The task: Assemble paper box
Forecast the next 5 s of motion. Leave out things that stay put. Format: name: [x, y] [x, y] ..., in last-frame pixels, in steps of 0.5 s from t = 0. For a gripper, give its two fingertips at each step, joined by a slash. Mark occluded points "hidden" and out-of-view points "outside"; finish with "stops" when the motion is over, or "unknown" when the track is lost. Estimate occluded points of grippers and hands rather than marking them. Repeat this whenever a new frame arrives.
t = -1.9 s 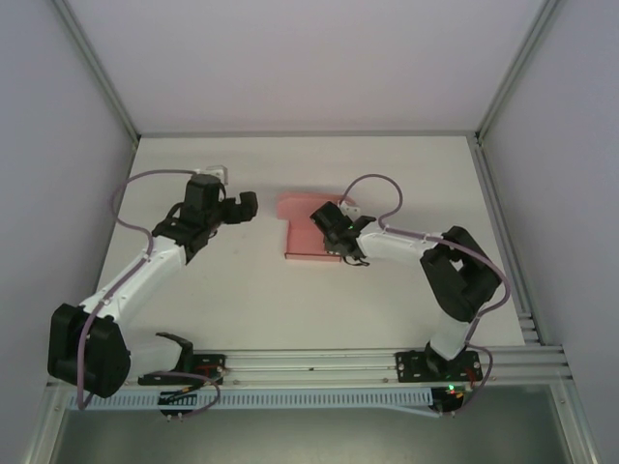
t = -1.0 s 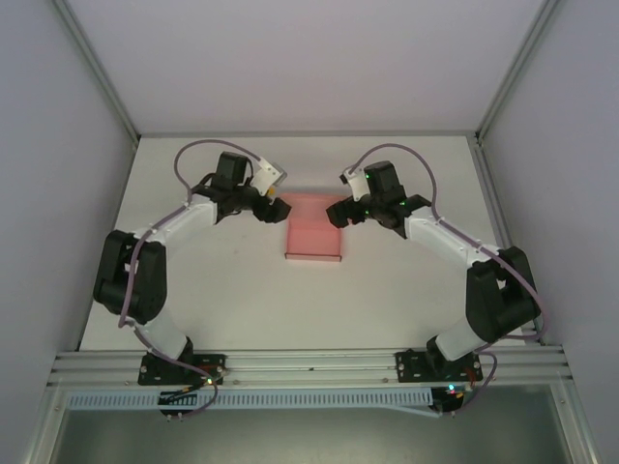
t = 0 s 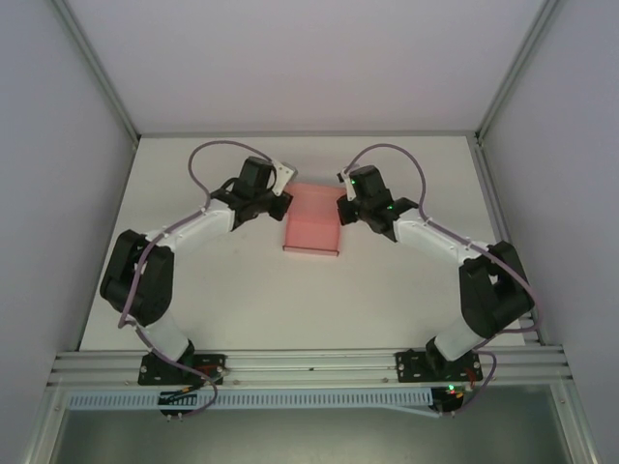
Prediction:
pink paper box: [313, 220] [313, 215] [313, 219] [312, 224] [313, 227] [315, 228] [318, 229] stops
robot's left gripper: [288, 196]/[288, 196] [287, 192]/[287, 192] [288, 193]/[288, 193] [286, 204]/[287, 204] [287, 212]/[289, 212] [289, 230]/[293, 230] [269, 232]/[299, 237] [259, 202]/[293, 203] [267, 191]/[296, 189] [284, 216]/[306, 216] [294, 227]/[304, 227]
robot's right gripper: [342, 199]/[342, 198] [340, 192]/[340, 192] [338, 191]/[338, 191] [335, 204]/[336, 204] [336, 211]/[337, 211] [340, 227]/[340, 227] [340, 236]/[345, 236] [328, 233]/[362, 231] [341, 196]/[375, 201] [334, 226]/[365, 230] [336, 230]/[355, 234]

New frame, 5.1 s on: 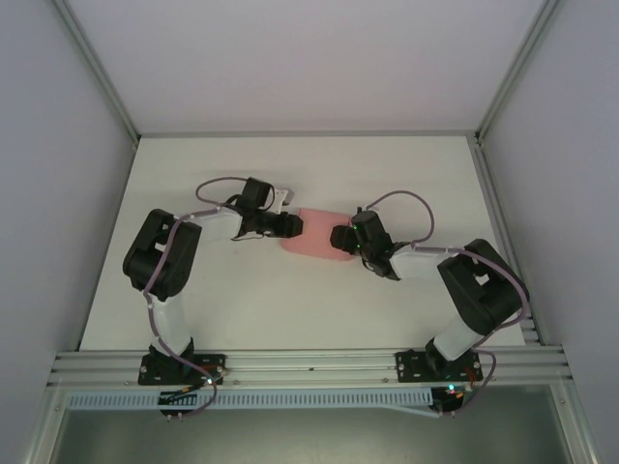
pink paper box: [320, 233] [313, 234] [309, 234] [308, 232] [311, 223] [318, 227] [325, 231] [325, 236] [321, 242] [311, 247] [309, 248]
robot's left gripper: [295, 227]/[303, 227] [288, 229]/[292, 228] [284, 232]/[286, 231] [283, 232]/[286, 230] [268, 194]/[289, 198] [304, 216]/[324, 250] [298, 217]/[312, 247] [307, 228]/[313, 245] [307, 234]/[311, 248] [291, 243]/[293, 258] [292, 241]/[294, 259]
robot's right gripper: [336, 230]/[355, 234] [332, 215]/[359, 225] [324, 217]/[344, 230] [322, 222]/[329, 229] [328, 214]/[334, 220] [336, 208]/[340, 218] [341, 224]/[346, 236] [342, 224]/[347, 235] [358, 195]/[372, 219] [354, 204]/[377, 205] [333, 228]/[350, 220]

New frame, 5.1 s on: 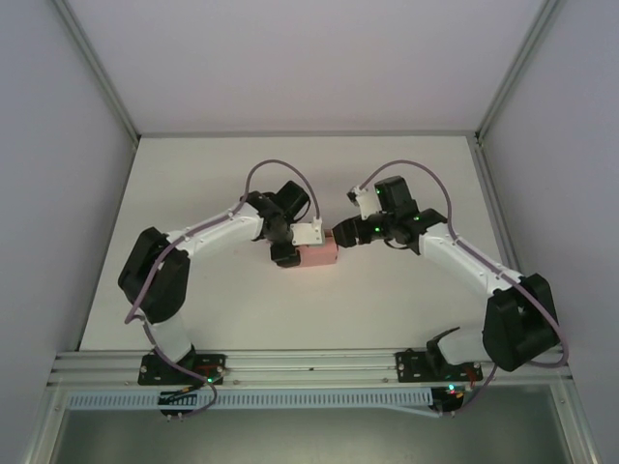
robot's left gripper: [293, 240]/[295, 258] [293, 242]/[295, 257] [292, 242]/[294, 256] [293, 242]/[295, 256] [293, 242]/[295, 256] [292, 241]/[294, 255] [293, 240]/[295, 255] [293, 240]/[296, 255] [294, 221]/[303, 254] [262, 211]/[284, 227] [260, 231]/[275, 239]
robot's right gripper: [332, 230]/[349, 222] [331, 227]/[338, 222] [330, 231]/[341, 223] [331, 235]/[341, 224] [335, 235]/[337, 233] [330, 232]/[330, 232] [334, 231]/[335, 231] [333, 232]/[333, 232] stops

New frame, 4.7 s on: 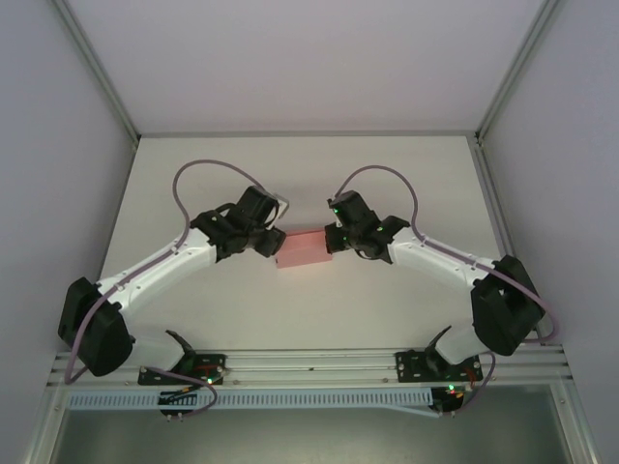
pink paper box: [304, 247] [304, 247] [304, 247] [304, 248] [305, 247] [306, 248] [308, 250] [312, 252] [314, 254] stops
robot's left gripper: [262, 226]/[277, 234] [261, 230]/[268, 234] [271, 233]/[275, 235] [274, 237]/[274, 237] [278, 234]/[278, 234] [279, 237]/[279, 237] [280, 238]/[280, 238] [283, 240]/[283, 240] [285, 241]/[285, 241] [271, 252]/[291, 258] [260, 236]/[291, 237]
robot's right gripper: [328, 231]/[328, 231] [328, 232]/[328, 232] [328, 232]/[328, 232] [328, 233]/[329, 233] [330, 236]/[330, 236] [332, 238]/[332, 238] [326, 240]/[334, 238] [305, 242]/[337, 234] [328, 224]/[357, 225] [332, 238]/[349, 242] [332, 237]/[345, 241]

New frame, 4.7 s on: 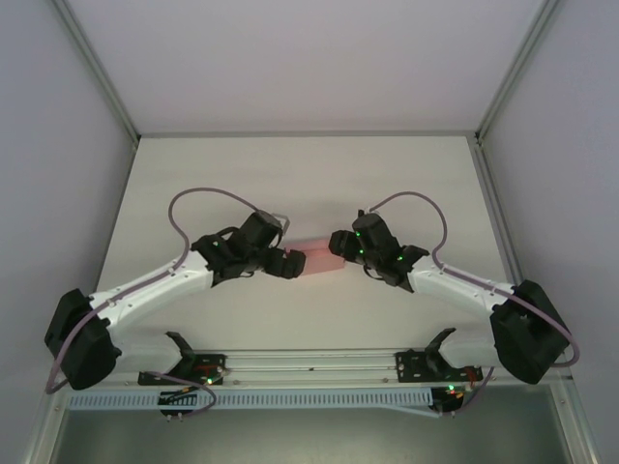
pink paper box: [316, 257] [316, 255] [315, 253] [317, 248] [316, 248] [316, 248] [316, 248] [317, 243] [319, 229] [320, 220] [320, 221]
robot's left gripper: [265, 249]/[299, 257] [265, 244]/[294, 244] [287, 249]/[291, 250] [291, 243]/[291, 243] [274, 235]/[300, 238] [216, 201]/[252, 196] [203, 212]/[240, 207] [203, 213]/[239, 207] [193, 212]/[230, 205] stops
robot's right gripper: [332, 238]/[347, 242] [331, 237]/[344, 240] [336, 238]/[341, 239] [340, 236]/[343, 236] [334, 233]/[353, 236] [310, 225]/[335, 204] [309, 255]/[312, 224] [311, 253]/[311, 241] [313, 218]/[313, 204] [315, 224]/[315, 207] [317, 241]/[320, 207]

